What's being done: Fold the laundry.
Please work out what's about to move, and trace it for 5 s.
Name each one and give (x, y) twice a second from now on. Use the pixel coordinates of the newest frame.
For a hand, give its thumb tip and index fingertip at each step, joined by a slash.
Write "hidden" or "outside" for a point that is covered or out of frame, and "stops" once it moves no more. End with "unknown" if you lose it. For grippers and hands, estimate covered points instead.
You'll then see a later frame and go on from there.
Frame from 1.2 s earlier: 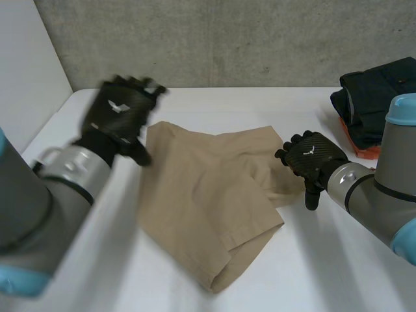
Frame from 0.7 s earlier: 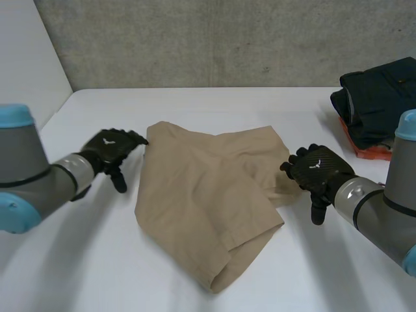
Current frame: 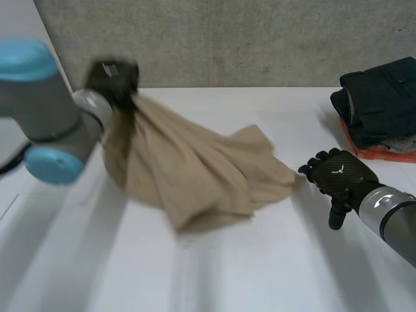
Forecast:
tan shorts: (194, 164) (203, 176) (231, 222) (226, 222) (240, 193) (233, 84) (229, 106) (228, 166) (229, 167) (237, 179) (238, 134)
left robot hand: (130, 108)/(135, 93) (257, 209)/(316, 159) (210, 252)/(258, 193) (181, 297)/(214, 245) (182, 187)/(205, 154) outside outside (150, 192)/(190, 140) (147, 224)/(170, 181) (162, 222)/(175, 200) (148, 229)/(166, 207)
right robot hand: (335, 226)/(300, 170) (351, 213)/(323, 156) (347, 221)/(304, 170) (318, 229)/(286, 203) (340, 208)/(316, 185) (333, 71)/(324, 42) (321, 109)/(304, 70) (310, 198)/(278, 148) (302, 197)/(274, 165) (317, 220)/(294, 198) (341, 250)/(314, 227)

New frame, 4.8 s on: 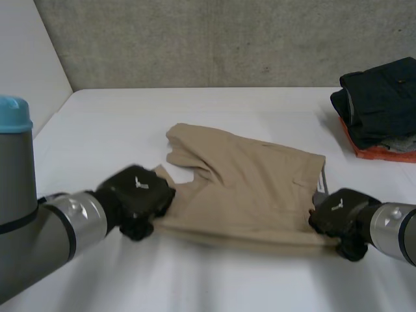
tan shorts: (246, 194) (228, 45) (221, 151) (224, 211) (220, 213) stops
left robot hand: (148, 229)/(166, 207) outside (157, 184)/(172, 162) (138, 283)/(180, 220) (148, 186)/(166, 158) (155, 182)/(168, 163) (151, 178)/(164, 158) (157, 177)/(172, 155) (163, 176)/(180, 153) (156, 180)/(170, 166) (140, 222)/(161, 194)
right robot hand: (341, 250)/(314, 227) outside (303, 176)/(285, 147) (342, 252)/(315, 226) (329, 244)/(305, 217) (327, 248)/(304, 220) (328, 246)/(305, 218) (328, 247)/(305, 219) (328, 248)/(305, 220) (327, 249)/(304, 222) (326, 244)/(304, 217)

